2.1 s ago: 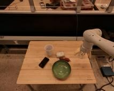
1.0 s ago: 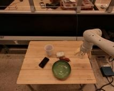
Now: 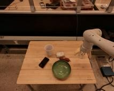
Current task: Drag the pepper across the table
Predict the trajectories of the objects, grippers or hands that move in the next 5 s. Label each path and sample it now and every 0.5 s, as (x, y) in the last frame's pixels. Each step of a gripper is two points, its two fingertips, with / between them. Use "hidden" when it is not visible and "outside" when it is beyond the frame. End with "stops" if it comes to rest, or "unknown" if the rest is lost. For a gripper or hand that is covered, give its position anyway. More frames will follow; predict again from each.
robot's right gripper: (88, 57)/(75, 55) (87, 56)/(74, 55) (83, 53)/(72, 56) (82, 51)/(71, 55) (76, 42)/(67, 48) (73, 39)/(65, 47) (69, 40)/(62, 49) (64, 46)/(62, 56) (66, 48)/(64, 58) (67, 50)/(66, 60) (68, 52)/(67, 62)

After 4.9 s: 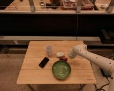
red chili pepper: (65, 59) (65, 60) (64, 60) (64, 59) (62, 59) (60, 58) (56, 58) (52, 60) (52, 60) (51, 59) (49, 59)
robot's right gripper: (68, 52)/(67, 62) (67, 53)/(67, 63) (66, 53)/(67, 63) (66, 56)/(66, 61) (65, 58)/(65, 59) (62, 57)/(62, 58) (58, 58)/(58, 59) (54, 59)/(54, 60) (54, 60)/(54, 60) (53, 59)/(53, 59) (51, 58)/(51, 59)

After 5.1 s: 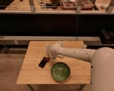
red chili pepper: (49, 59) (50, 60) (49, 60) (48, 60) (43, 60) (39, 61) (33, 63) (29, 64) (28, 65) (26, 66) (25, 67)
black smartphone: (43, 62) (43, 62) (42, 62) (41, 62) (40, 63) (35, 65) (30, 68) (26, 70) (25, 71) (24, 71) (23, 72)
robot's right gripper: (51, 58)/(51, 59) (52, 59)/(53, 60) (52, 59)/(53, 60) (49, 61)/(49, 61) (44, 61)/(44, 61) (38, 62)/(39, 63) (33, 64)/(33, 64) (29, 65)/(29, 66) (27, 66)/(28, 66) (26, 67)/(26, 67) (25, 67)/(25, 67)

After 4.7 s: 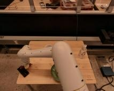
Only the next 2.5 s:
red chili pepper: (25, 66) (25, 67) (24, 67) (29, 66) (34, 66) (37, 67)
black smartphone: (23, 71) (22, 72) (22, 73) stops
robot's right gripper: (25, 67)/(25, 67) (24, 67)/(25, 68) (23, 68)/(24, 69) (27, 66)/(28, 66) (34, 67)/(34, 67) (38, 68)/(38, 69)

